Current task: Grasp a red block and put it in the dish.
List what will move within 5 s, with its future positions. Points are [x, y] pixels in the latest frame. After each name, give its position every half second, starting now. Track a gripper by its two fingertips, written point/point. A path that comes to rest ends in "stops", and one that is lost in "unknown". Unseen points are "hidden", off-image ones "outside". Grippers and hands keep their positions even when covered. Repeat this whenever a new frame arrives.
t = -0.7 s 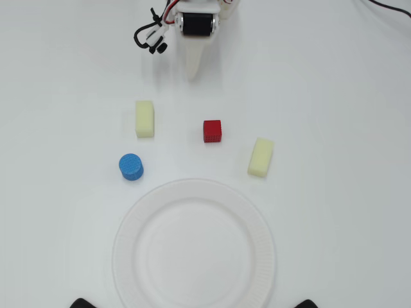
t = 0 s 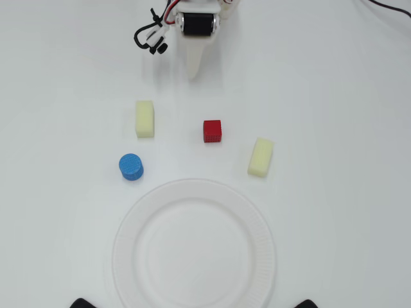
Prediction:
red block: [212, 131] [212, 131] [212, 131] [212, 131] [212, 131] [207, 121] [198, 120] [191, 170] [189, 200] [188, 203] [187, 214]
white robot gripper: [191, 78]/[192, 76] [199, 100]/[198, 89] [207, 122]/[204, 102] [215, 144]/[209, 116] [217, 150]/[210, 120] [210, 135]/[206, 115] [202, 132]/[198, 116] [196, 183]/[192, 166] [193, 215]/[191, 194] [194, 183]/[191, 158] [195, 132]/[191, 103]

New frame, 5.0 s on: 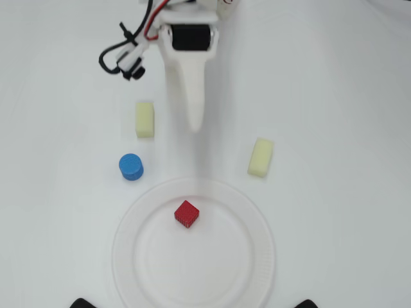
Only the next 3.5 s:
white robot gripper: [195, 132]/[191, 103] [187, 115]/[186, 91] [179, 99]/[181, 79] [200, 94]/[200, 76] [209, 82]/[209, 76] stops

